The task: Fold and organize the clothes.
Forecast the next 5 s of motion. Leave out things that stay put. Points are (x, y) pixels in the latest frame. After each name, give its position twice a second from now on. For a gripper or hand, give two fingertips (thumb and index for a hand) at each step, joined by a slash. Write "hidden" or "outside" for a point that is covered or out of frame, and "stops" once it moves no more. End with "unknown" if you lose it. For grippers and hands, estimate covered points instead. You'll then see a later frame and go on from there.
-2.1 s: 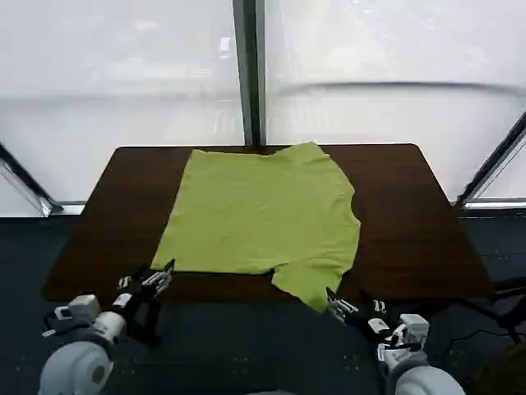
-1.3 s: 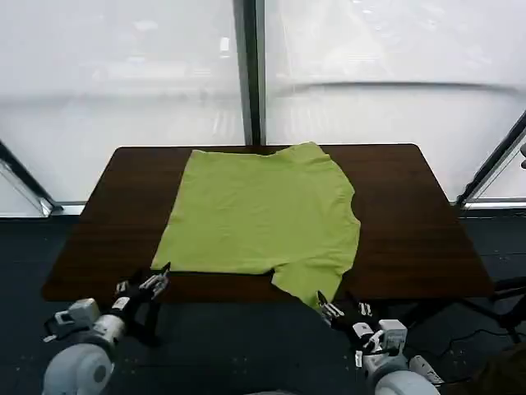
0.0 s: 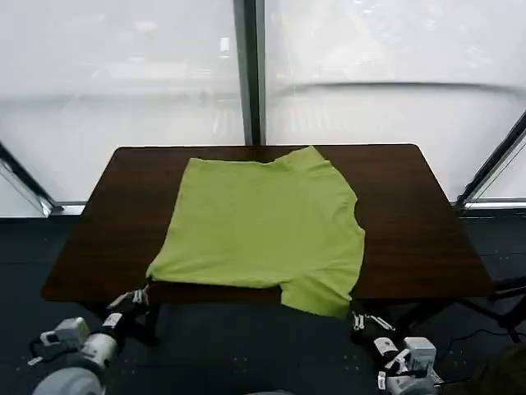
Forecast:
lime green T-shirt: (265, 227) (265, 226) (265, 209) (265, 206) (265, 204) (265, 202) (265, 202) (265, 203) (266, 206) (267, 219) (266, 229)
left gripper: (148, 276)/(151, 276) (146, 263)/(150, 263) (155, 225)/(158, 225) (156, 220)/(160, 220) (158, 215)/(163, 215) (155, 216)/(170, 217) (152, 234)/(177, 229) (158, 240)/(171, 237) (162, 243)/(165, 243) (156, 252)/(159, 252) (147, 272)/(155, 272)
right gripper: (350, 300)/(353, 300) (348, 276)/(352, 276) (352, 235)/(355, 235) (347, 224)/(352, 224) (342, 213)/(348, 213) (337, 213)/(356, 212) (342, 242)/(373, 237) (343, 245)/(366, 242) (359, 250)/(362, 250) (369, 268)/(373, 267) (368, 271)/(377, 270)
human hand: outside outside outside outside outside (524, 129)/(515, 134) (524, 141)/(518, 146) (524, 146)/(515, 152) (524, 146)/(519, 151) outside outside

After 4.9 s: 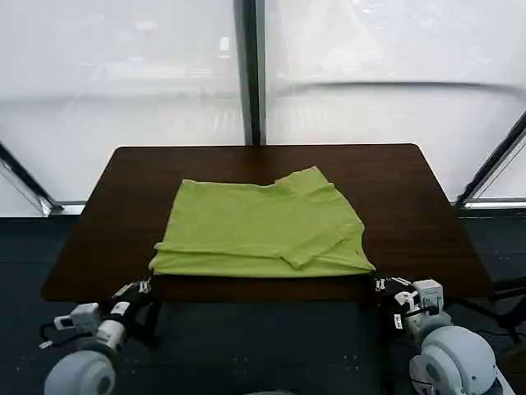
lime green T-shirt: (266, 228) (265, 230) (265, 230) (265, 230) (265, 230) (265, 230) (264, 230) (263, 235) (262, 242) (261, 247) (261, 249)
left gripper: (151, 269)/(155, 269) (142, 262)/(163, 260) (181, 182)/(185, 181) (180, 181)/(184, 179) (183, 182)/(186, 179) (184, 181)/(187, 179) (177, 178)/(180, 175) (172, 189)/(175, 187) (167, 204)/(171, 203) (162, 218)/(165, 217) (155, 235)/(158, 235)
right gripper: (371, 272)/(374, 272) (351, 251)/(375, 247) (321, 183)/(323, 181) (322, 185)/(324, 183) (323, 183)/(325, 180) (324, 180)/(327, 177) (327, 178)/(329, 176) (332, 191)/(335, 188) (339, 207)/(342, 205) (343, 226)/(346, 224) (344, 241)/(347, 239)
human hand: outside outside (504, 106)/(492, 116) (509, 106)/(497, 114) (508, 106)/(495, 116) (508, 107)/(496, 116) (518, 106)/(508, 113) outside outside (524, 131)/(521, 137) (524, 138)/(521, 144)

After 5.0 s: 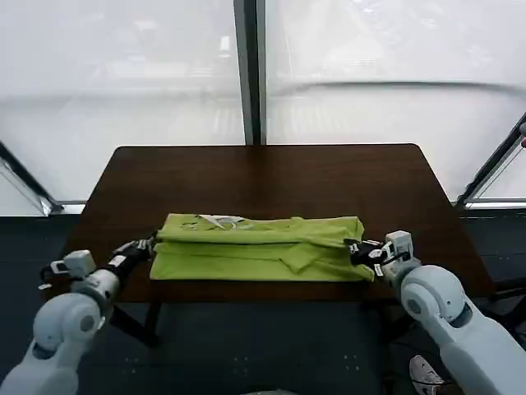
left gripper: (155, 235)/(158, 235) (152, 243)/(155, 242) (134, 242)/(156, 240) (135, 236)/(163, 232) (148, 225)/(174, 221) (160, 215)/(184, 211) (168, 217)/(176, 217) (167, 215)/(170, 215) (157, 212)/(168, 210) (147, 217)/(168, 213) (154, 234)/(167, 230)
right gripper: (344, 241)/(347, 239) (344, 248)/(347, 245) (342, 236)/(364, 231) (341, 228)/(368, 223) (342, 224)/(364, 221) (343, 219)/(360, 219) (349, 222)/(355, 221) (353, 219)/(357, 218) (351, 207)/(364, 208) (348, 199)/(376, 198) (358, 204)/(389, 199)
human hand: (524, 138)/(521, 144) (524, 144)/(520, 149) (524, 136)/(517, 141) (523, 133)/(514, 137) (521, 131)/(511, 137) (519, 130)/(509, 137) (520, 132)/(510, 138) (520, 130)/(509, 136) (520, 126)/(509, 132) (520, 126)/(510, 132) (518, 132)/(510, 140)

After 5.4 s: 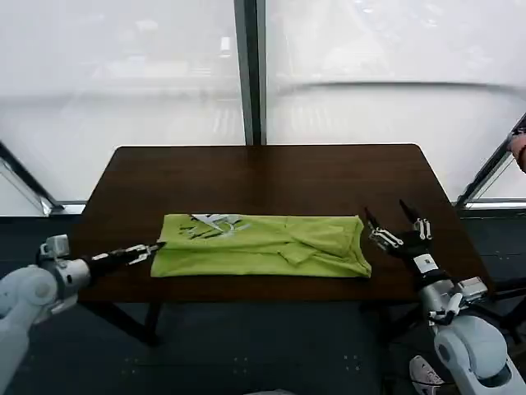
lime green T-shirt: (261, 246) (261, 246) (261, 246) (250, 247) (181, 244) (195, 244) (213, 243) (220, 243) (225, 245) stops
left gripper: (160, 248)/(166, 243) (172, 246)/(178, 240) (176, 244)/(179, 241) (162, 250)/(165, 248) (88, 228)/(91, 225) (141, 224)/(144, 221) (201, 229)/(205, 226) (232, 234)/(236, 232) (252, 238)/(255, 237) (262, 238)/(278, 236) (260, 221)/(285, 222)
right gripper: (366, 207)/(400, 199) (365, 208)/(400, 200) (362, 206)/(398, 198) (365, 199)/(400, 193) (356, 193)/(390, 189) (363, 199)/(399, 196) (371, 211)/(408, 209) (370, 214)/(407, 213) (367, 216)/(404, 215) (358, 218)/(394, 216) (334, 221)/(368, 215)
human hand: (517, 137)/(510, 146) (519, 139)/(513, 149) (519, 140)/(513, 151) (521, 134)/(512, 142) (520, 119)/(510, 127) outside outside outside outside outside outside

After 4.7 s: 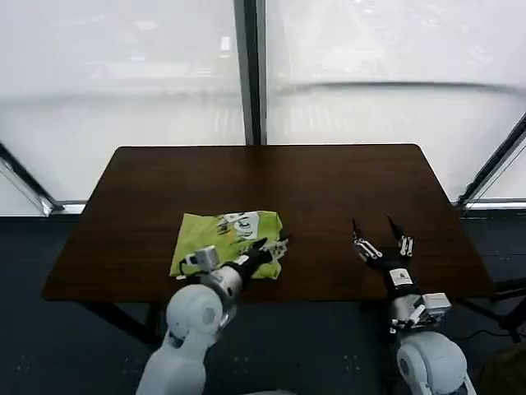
left gripper: (266, 238)/(291, 235) (241, 214)/(267, 217) (171, 210)/(199, 216) (149, 213)/(179, 221) (143, 215)/(173, 222) (143, 217)/(173, 221) (154, 226)/(180, 224) (160, 230)/(184, 226) (163, 231)/(186, 225) (163, 232)/(188, 225) (167, 233)/(190, 227)
right gripper: (353, 219)/(388, 216) (322, 226)/(355, 217) (293, 242)/(324, 230) (272, 250)/(298, 239) (266, 247)/(278, 240) (262, 243)/(273, 240) (284, 226)/(312, 218) (309, 215)/(342, 206) (320, 211)/(353, 202) (318, 208)/(351, 200) (317, 206)/(350, 198)

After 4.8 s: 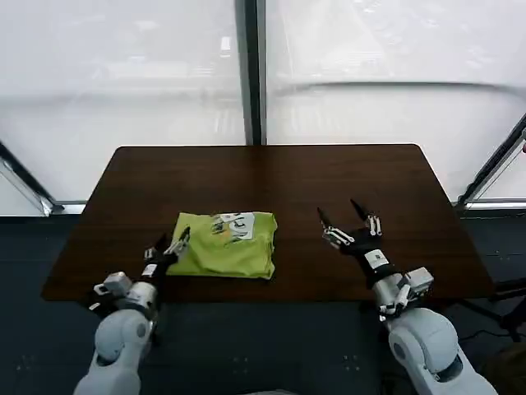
lime green T-shirt: (221, 245) (222, 245) (218, 244) (199, 240) (154, 231) (108, 220) (157, 236) (159, 237) (160, 238) (167, 237) (194, 233)
left gripper: (165, 233)/(189, 226) (170, 234)/(191, 227) (169, 234)/(187, 227) (154, 224)/(162, 220) (119, 209)/(122, 205) (112, 193)/(118, 190) (194, 218)/(210, 217) (163, 207)/(192, 206) (139, 200)/(176, 200) (134, 202)/(171, 202) (134, 205)/(171, 202)
right gripper: (317, 207)/(351, 198) (316, 205)/(349, 197) (313, 205)/(348, 196) (311, 204)/(345, 196) (307, 204)/(341, 196) (311, 206)/(344, 200) (307, 215)/(339, 208) (255, 223)/(284, 214) (209, 223)/(234, 218) (209, 226)/(221, 221) (237, 226)/(243, 223)

